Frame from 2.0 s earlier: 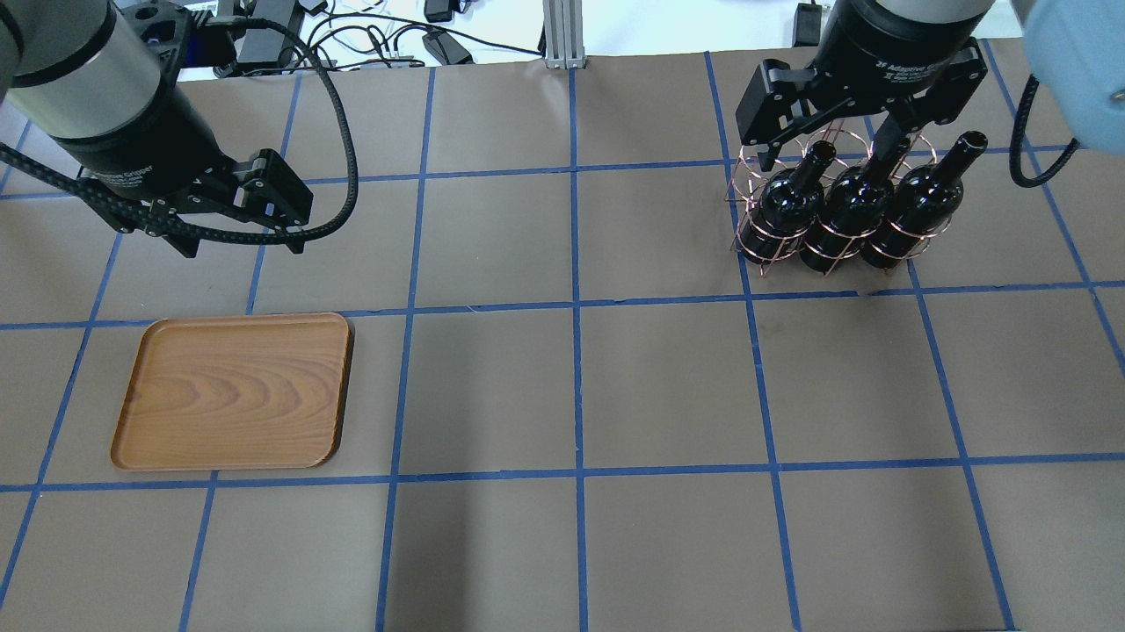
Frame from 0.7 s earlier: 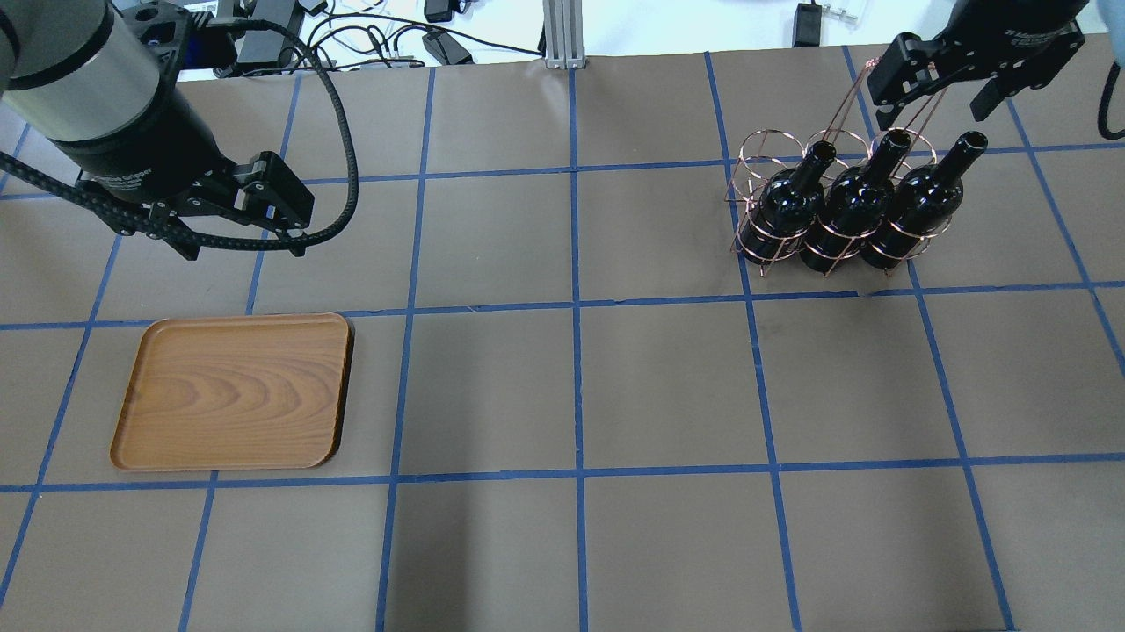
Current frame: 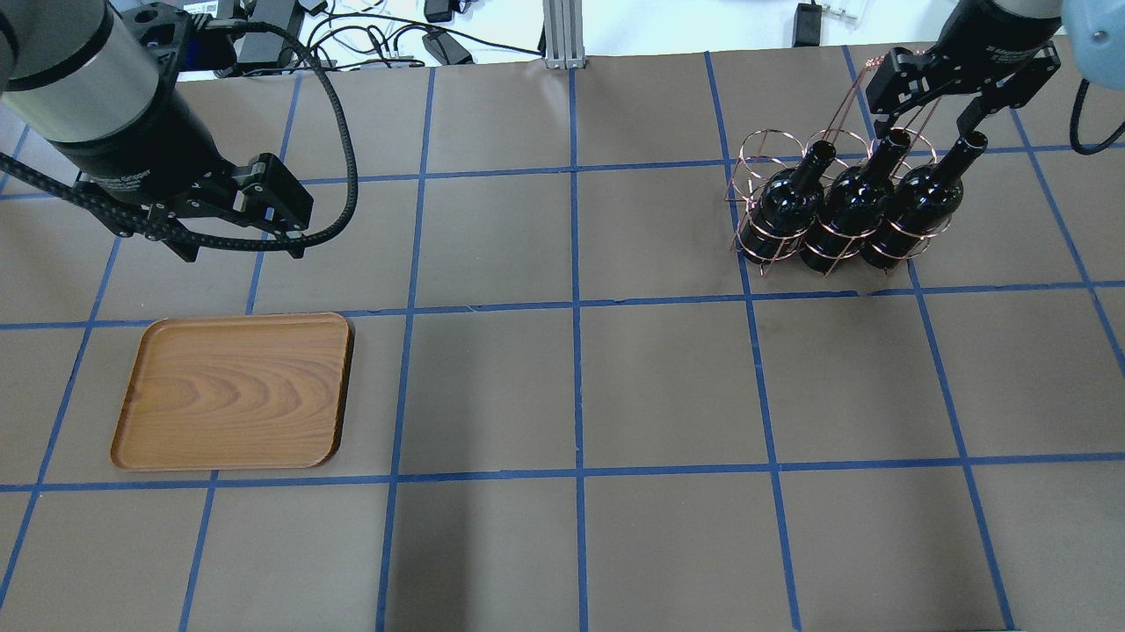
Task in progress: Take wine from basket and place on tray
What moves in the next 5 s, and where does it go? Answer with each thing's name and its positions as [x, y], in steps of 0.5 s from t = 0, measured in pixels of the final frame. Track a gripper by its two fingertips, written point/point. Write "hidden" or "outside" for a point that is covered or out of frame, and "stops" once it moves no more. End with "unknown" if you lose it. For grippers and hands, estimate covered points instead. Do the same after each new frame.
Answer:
dark wine bottle: [854, 205] [854, 205] [854, 205] [854, 205] [854, 202] [854, 202] [854, 202] [854, 202] [854, 202] [858, 198] [877, 175]
robot's left gripper: [198, 251]/[296, 248] [196, 252]/[295, 249] [197, 254]/[295, 251] [197, 255]/[295, 252] [182, 256]/[282, 256] stops
robot's right gripper: [870, 136]/[942, 136] [851, 151]/[912, 149] [857, 159]/[904, 157] [859, 172]/[900, 170] [866, 177]/[890, 176] [865, 175]/[890, 174] [857, 174]/[903, 170] [862, 167]/[898, 164] [860, 163]/[895, 161] [865, 162]/[891, 160] [902, 124]/[931, 122]

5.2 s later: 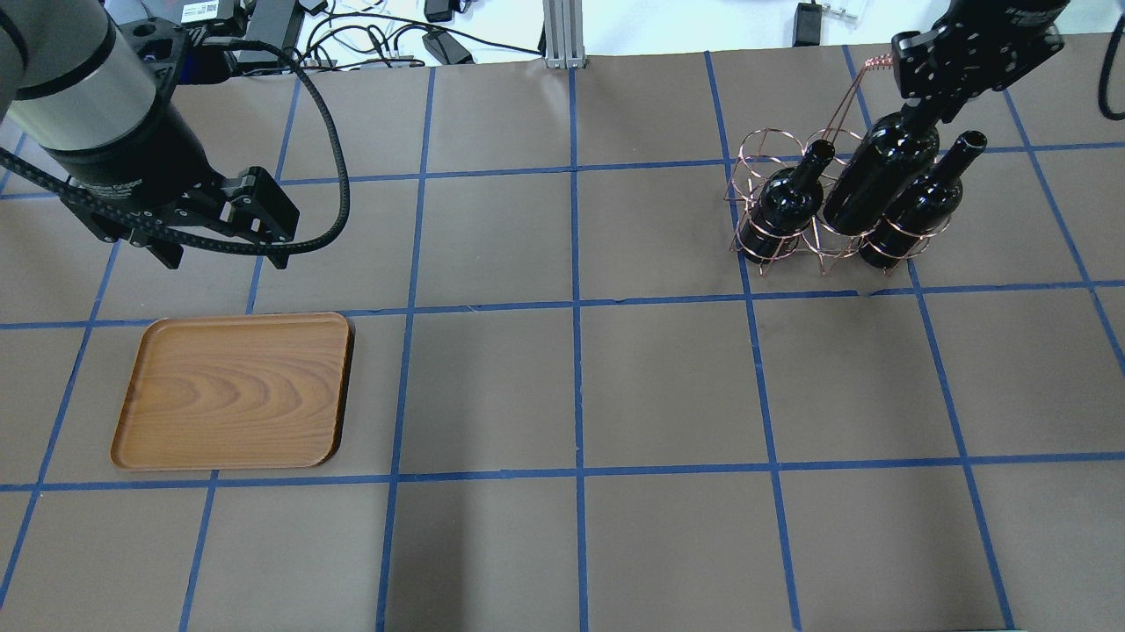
dark wine bottle: [884, 167] [892, 177] [726, 227] [571, 289] [551, 319] [543, 347] stops
robot's left gripper: [181, 259]/[280, 259] [182, 260]/[281, 261] [186, 264]/[283, 264] [182, 257]/[279, 257] [168, 252]/[264, 252] [140, 249]/[234, 251] [138, 253]/[232, 254] [138, 250]/[233, 251] [149, 243]/[244, 244] [260, 234]/[354, 239] [405, 258]/[493, 266]
robot's right gripper: [928, 109]/[961, 107] [937, 128]/[976, 128] [727, 176]/[763, 179] [548, 248]/[577, 254] [514, 280]/[541, 287] [522, 305]/[548, 312] [517, 313]/[548, 321] [503, 292]/[567, 307] [606, 195]/[697, 196] [819, 128]/[923, 112] [837, 132]/[941, 116]

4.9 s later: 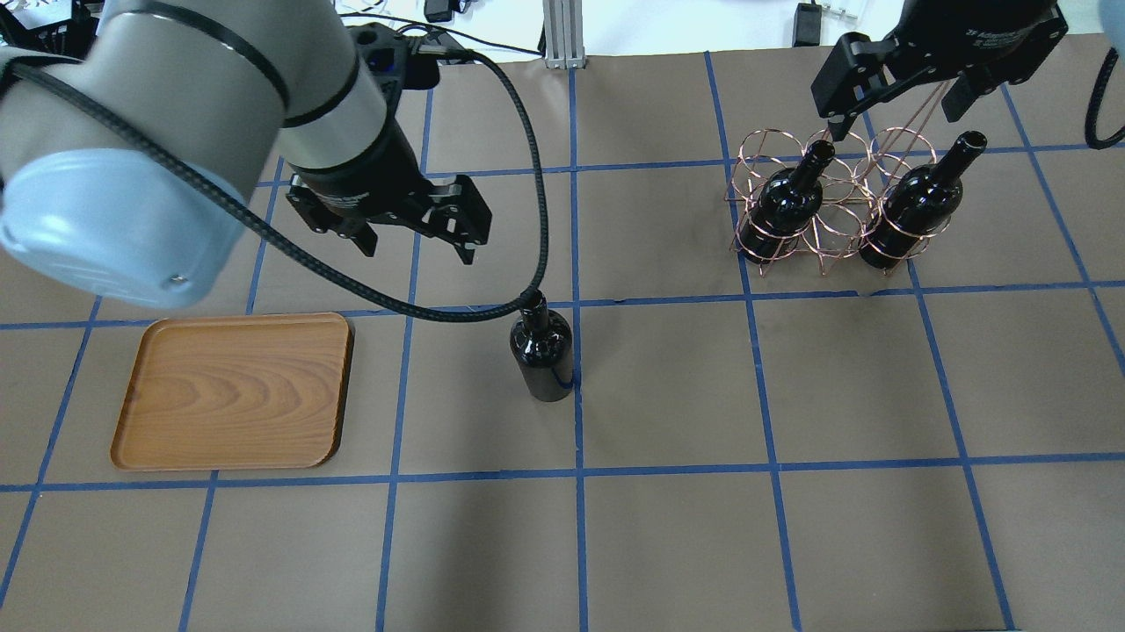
dark wine bottle: [543, 348] [543, 348] [543, 348] [543, 348] [543, 348] [540, 344] [514, 324] [377, 285] [224, 301] [185, 342] [186, 356]
robot's left gripper: [377, 247]/[466, 254] [461, 280]/[545, 290] [492, 290]/[565, 299] [501, 298]/[563, 307] [514, 309]/[557, 315] [521, 311]/[548, 316] [461, 268]/[489, 273] [290, 216]/[318, 220] [160, 255]/[187, 260] [116, 296]/[141, 300] [125, 313]/[148, 317]

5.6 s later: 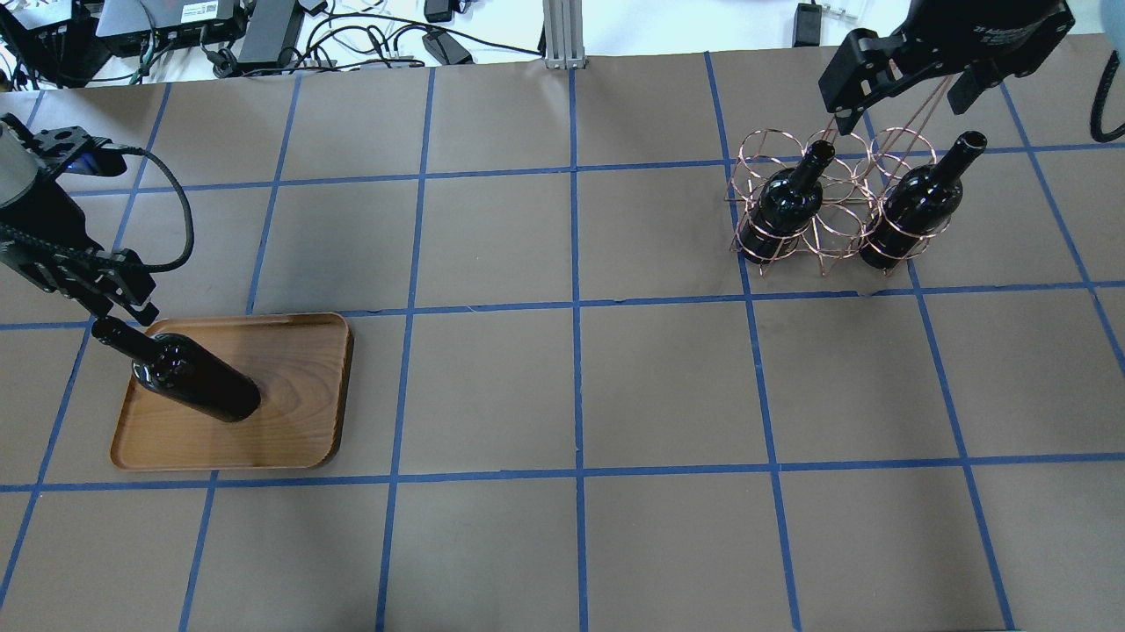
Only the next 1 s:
robot's left gripper: [94, 300]/[147, 308] [68, 256]/[151, 256] [175, 227]/[267, 227]

